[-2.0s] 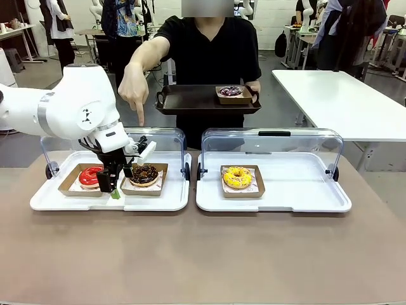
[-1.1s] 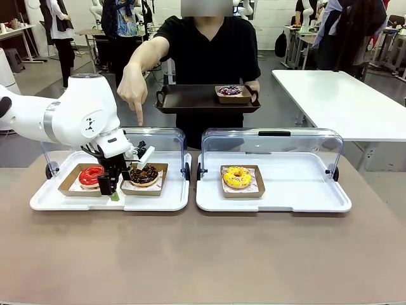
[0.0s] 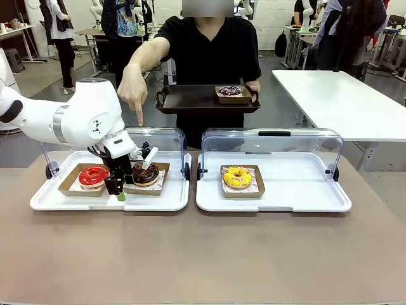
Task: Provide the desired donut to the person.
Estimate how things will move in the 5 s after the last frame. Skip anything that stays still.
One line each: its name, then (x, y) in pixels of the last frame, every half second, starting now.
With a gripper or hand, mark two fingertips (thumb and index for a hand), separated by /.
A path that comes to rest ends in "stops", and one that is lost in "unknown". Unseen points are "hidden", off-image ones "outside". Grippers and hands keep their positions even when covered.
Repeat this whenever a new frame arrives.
chocolate donut in paper box: (147, 178) (147, 178) (146, 179) (143, 181) (134, 156) (124, 123) (123, 116) (124, 117) (124, 117) (126, 114) (140, 101)
dark serving tray with handles: (208, 99) (208, 99) (209, 98) (208, 100) (207, 100) (206, 100) (203, 100) (200, 103) (197, 111) (195, 116) (194, 116)
purple and white donut in paper box: (233, 94) (233, 94) (234, 94) (233, 96) (232, 96) (231, 95) (230, 95) (229, 98) (229, 106) (228, 110) (228, 110)
human hand on the left: (133, 111)/(141, 126) (134, 108)/(142, 122) (139, 98)/(146, 108) (156, 90)/(155, 103) (161, 90)/(157, 103) (162, 91)/(158, 101) (159, 91)/(155, 102) (153, 93)/(148, 104) (146, 100)/(139, 109) (142, 103)/(135, 113) (141, 103)/(134, 115)
human hand on the right: (247, 85)/(254, 98) (248, 85)/(255, 98) (248, 85)/(255, 98) (248, 87)/(255, 100) (249, 88)/(254, 101) (249, 88)/(253, 101) (249, 88)/(252, 101) (251, 91)/(253, 105) (253, 98)/(255, 114) (252, 102)/(256, 118) (252, 102)/(255, 118)
robot's left gripper: (127, 193)/(127, 191) (127, 193)/(127, 192) (127, 192)/(128, 192) (124, 191)/(124, 191) (103, 178)/(104, 177) (88, 138)/(89, 137) (95, 127)/(95, 127) (95, 127)/(95, 127) (95, 127)/(95, 127) (95, 127)/(95, 127) (117, 100)/(117, 99)

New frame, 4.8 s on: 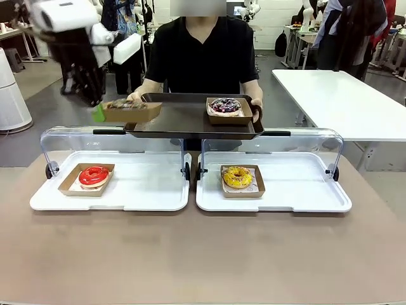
chocolate donut in paper box: (129, 111) (157, 86) (162, 97) (160, 111) (157, 113) (155, 114) (154, 112) (164, 102) (194, 94) (236, 92) (283, 93)
dark serving tray with handles: (194, 116) (194, 116) (193, 116) (193, 115) (192, 115) (189, 116) (188, 114) (195, 106) (223, 97) (258, 92) (289, 90)
purple and white donut in paper box: (228, 110) (227, 110) (227, 110) (226, 110) (225, 109) (223, 109) (221, 108) (226, 101) (248, 92) (273, 85) (292, 81)
human hand on the left: (141, 102)/(134, 113) (141, 104)/(134, 117) (140, 104)/(134, 118) (138, 104)/(134, 117) (136, 104)/(131, 116) (133, 104)/(128, 116) (135, 102)/(129, 115) (145, 93)/(140, 105) (173, 89)/(171, 101) (214, 90)/(217, 99) (264, 94)/(268, 101)
human hand on the right: (252, 102)/(256, 118) (251, 102)/(255, 119) (251, 103)/(254, 119) (250, 102)/(253, 118) (249, 102)/(252, 117) (246, 101)/(249, 117) (245, 100)/(248, 116) (247, 96)/(250, 109) (261, 86)/(270, 97) (268, 80)/(278, 86) (272, 77)/(280, 81)
robot's left gripper: (100, 120)/(101, 120) (138, 85)/(138, 85) (142, 110)/(142, 110) (138, 116)/(145, 105) (137, 115)/(145, 104) (136, 114)/(144, 103) (123, 111)/(133, 100) (58, 127)/(76, 110) (42, 142)/(59, 122) (44, 142)/(61, 123) (43, 137)/(59, 118)

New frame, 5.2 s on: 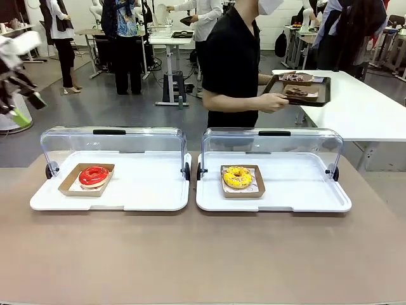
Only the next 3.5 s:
chocolate donut in paper box: (300, 93) (325, 97) (338, 103) (355, 114) (356, 114) stops
dark serving tray with handles: (299, 90) (315, 91) (326, 98) (343, 108) (344, 109) stops
purple and white donut in paper box: (296, 79) (304, 83) (315, 88) (331, 99) (332, 100) stops
human hand on the left: (285, 96)/(288, 102) (317, 101)/(322, 105) (334, 109)/(339, 112) (355, 120)/(361, 126) (357, 121)/(363, 128) (358, 122)/(364, 129) stops
human hand on the right: (275, 77)/(281, 80) (285, 75)/(292, 79) (300, 79)/(306, 83) (316, 90)/(322, 93) (317, 90)/(323, 93) stops
robot's left gripper: (29, 127)/(45, 110) outside/(12, 109) outside outside stops

